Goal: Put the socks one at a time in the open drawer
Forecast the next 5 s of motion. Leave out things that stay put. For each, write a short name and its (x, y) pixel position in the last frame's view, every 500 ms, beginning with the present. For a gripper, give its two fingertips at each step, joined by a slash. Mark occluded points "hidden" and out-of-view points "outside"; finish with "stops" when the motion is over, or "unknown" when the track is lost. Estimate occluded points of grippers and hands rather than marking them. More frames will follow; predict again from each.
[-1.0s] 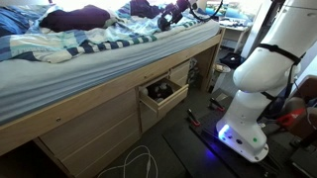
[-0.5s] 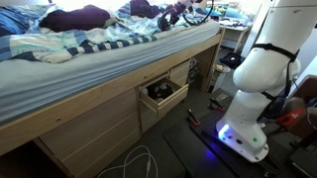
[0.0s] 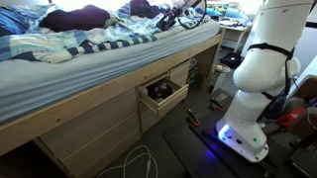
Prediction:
rolled dark socks: (163, 24) (162, 24) (165, 28) (170, 37) (173, 46) (173, 56) (175, 66) (175, 71) (171, 74) (171, 76) (169, 77)
gripper: (164, 29)/(162, 21) (163, 25)/(162, 22) (166, 28)/(165, 27) (172, 36)/(171, 34) (175, 44)/(173, 43) (174, 55)/(173, 54) (176, 66)/(175, 65) (176, 71)/(175, 70) (173, 75)/(172, 73) (172, 77)/(172, 75) (170, 77)/(170, 76)

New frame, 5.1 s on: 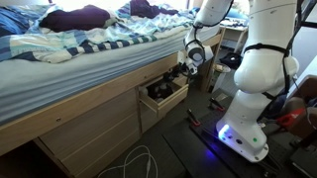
rolled dark socks: (168, 77) (167, 77) (167, 77) (171, 77) (172, 78) (174, 82) (175, 87) stops
gripper: (169, 78)/(169, 76) (167, 77)/(167, 75) (167, 77)/(168, 76) (172, 78)/(172, 76) (173, 78)/(173, 77) (172, 79)/(174, 76) (172, 80)/(176, 74) (175, 81)/(176, 74) (177, 81)/(175, 74) (174, 82)/(172, 78) (171, 78)/(170, 77)

